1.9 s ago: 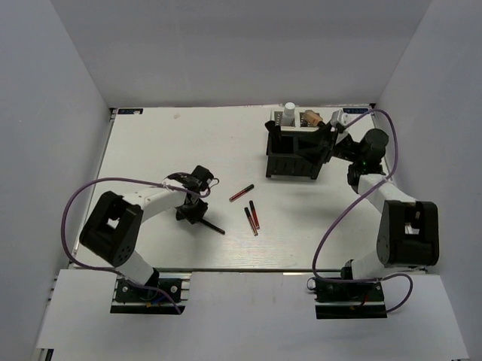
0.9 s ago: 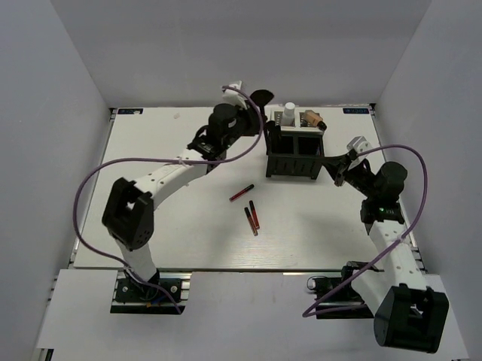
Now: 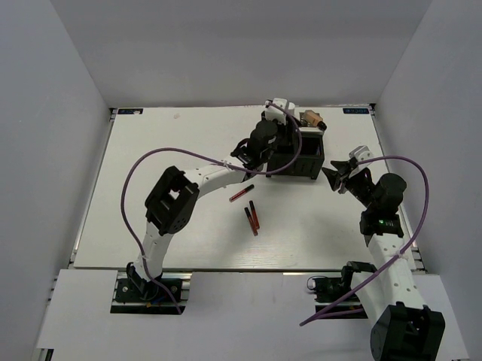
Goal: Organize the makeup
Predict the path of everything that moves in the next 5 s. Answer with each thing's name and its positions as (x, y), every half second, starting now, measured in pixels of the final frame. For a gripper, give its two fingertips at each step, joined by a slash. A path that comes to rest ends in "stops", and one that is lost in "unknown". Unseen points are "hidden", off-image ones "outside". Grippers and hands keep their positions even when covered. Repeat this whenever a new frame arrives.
red lip gloss tube: (242, 193) (242, 193) (242, 193) (242, 193) (242, 193) (242, 193) (242, 193) (242, 193) (242, 193) (241, 193) (235, 183)
orange-red lip gloss tube: (251, 221) (251, 221) (251, 221) (251, 221) (249, 222) (245, 223) (240, 225) (235, 227) (229, 229) (223, 233) (216, 236)
robot's left gripper: (281, 122)/(295, 125) (279, 112)/(289, 114) (213, 159)/(229, 157) (185, 199)/(200, 192) (188, 205)/(205, 198) (188, 207)/(204, 200) (195, 217)/(210, 210) (197, 228)/(213, 220) (199, 229)/(214, 221) (200, 230)/(214, 222) (199, 242)/(214, 233)
robot's right gripper: (323, 166)/(331, 161) (312, 176)/(315, 172) (258, 207)/(261, 200) (253, 206)/(261, 199) (252, 208)/(259, 203) (249, 207)/(255, 202) (235, 195)/(238, 182) (241, 195)/(238, 182) (242, 198)/(238, 186) (240, 196)/(238, 188) (236, 194)/(236, 194)

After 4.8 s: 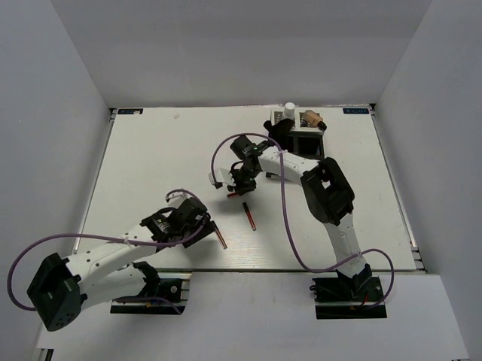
red lip gloss tube: (240, 193) (229, 172) (270, 143) (298, 129) (307, 127) (311, 132) (312, 148) (310, 151) (310, 152) hidden hidden
orange-red lip gloss tube: (219, 235) (212, 239) (204, 243) (196, 247) (199, 246) (203, 243) (217, 227) (273, 163) (305, 140) hidden hidden
robot's left gripper: (199, 237)/(214, 229) (199, 243)/(213, 234) (192, 245)/(206, 235) (189, 244)/(204, 235) (191, 241)/(204, 233) (200, 236)/(200, 236) (206, 223)/(206, 223) (279, 137)/(279, 137) (310, 119)/(310, 119) (312, 119)/(312, 119) (303, 131)/(314, 135)
robot's right gripper: (240, 194)/(240, 193) (221, 181)/(221, 180) (271, 142)/(272, 141) (300, 130)/(301, 129) (310, 126)/(311, 125) (310, 131)/(312, 129) (311, 134)/(317, 129) (325, 142)/(325, 142) (325, 159)/(325, 159) (325, 160)/(327, 158) (319, 170)/(326, 157)

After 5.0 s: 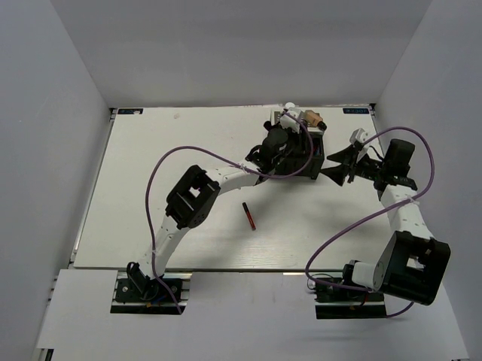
red lip gloss tube: (249, 217) (249, 217) (249, 217) (249, 217) (251, 217) (256, 215) (274, 171) (302, 138) (311, 142) (311, 148) hidden
robot's left gripper: (303, 131)/(313, 134) (304, 115)/(310, 117) (201, 152)/(217, 148) (177, 203)/(194, 192) (175, 208)/(192, 196) (176, 209)/(192, 197) (182, 210)/(197, 199) (184, 208)/(200, 198) (186, 207)/(202, 197) (187, 207)/(204, 196) (190, 203)/(210, 193)
robot's right gripper: (319, 169)/(326, 157) (308, 171)/(310, 164) (252, 215)/(253, 211) (237, 206)/(243, 200) (247, 210)/(252, 205) (249, 209)/(251, 207) (255, 170)/(256, 168) (300, 124)/(302, 122) (309, 124)/(311, 123) (299, 135)/(316, 126) (295, 139)/(311, 127)

